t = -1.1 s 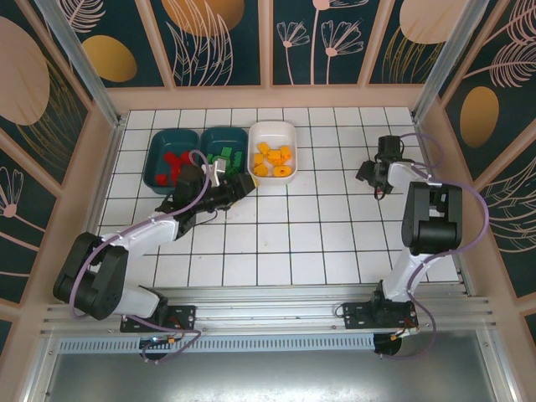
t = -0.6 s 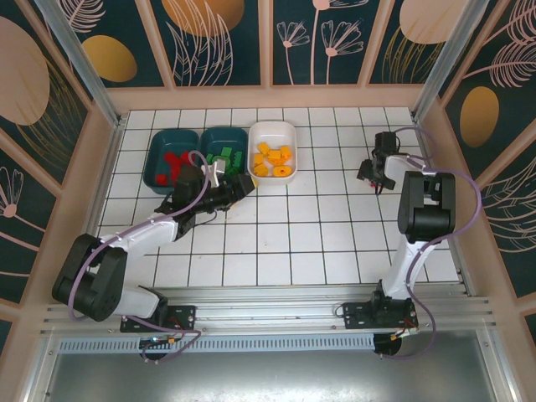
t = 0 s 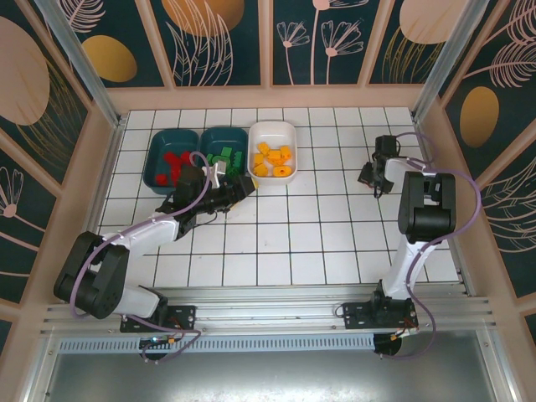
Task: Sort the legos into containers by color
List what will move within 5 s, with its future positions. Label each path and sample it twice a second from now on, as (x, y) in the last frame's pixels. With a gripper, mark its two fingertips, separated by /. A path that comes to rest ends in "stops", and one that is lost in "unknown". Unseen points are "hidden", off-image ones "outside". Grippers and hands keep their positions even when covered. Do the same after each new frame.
red lego brick: (374, 183) hidden hidden hidden (186, 162) (186, 166) stops
robot's left gripper: (244, 196)/(257, 186) (243, 198)/(257, 187) (192, 185)/(206, 167) (161, 204)/(172, 181) (166, 203)/(176, 180) (164, 196)/(176, 175) (168, 181)/(180, 161) (178, 157)/(197, 145) (137, 159)/(160, 141) (143, 197)/(172, 189) (140, 197)/(170, 189)
robot's right gripper: (365, 179)/(379, 185) (356, 174)/(363, 177) (305, 154)/(312, 155) (189, 157)/(196, 156) (181, 159)/(189, 157) (185, 153)/(202, 150) (267, 154)/(286, 153) (306, 168)/(329, 167) (315, 158)/(345, 156) (350, 187)/(381, 189) (352, 185)/(382, 185)

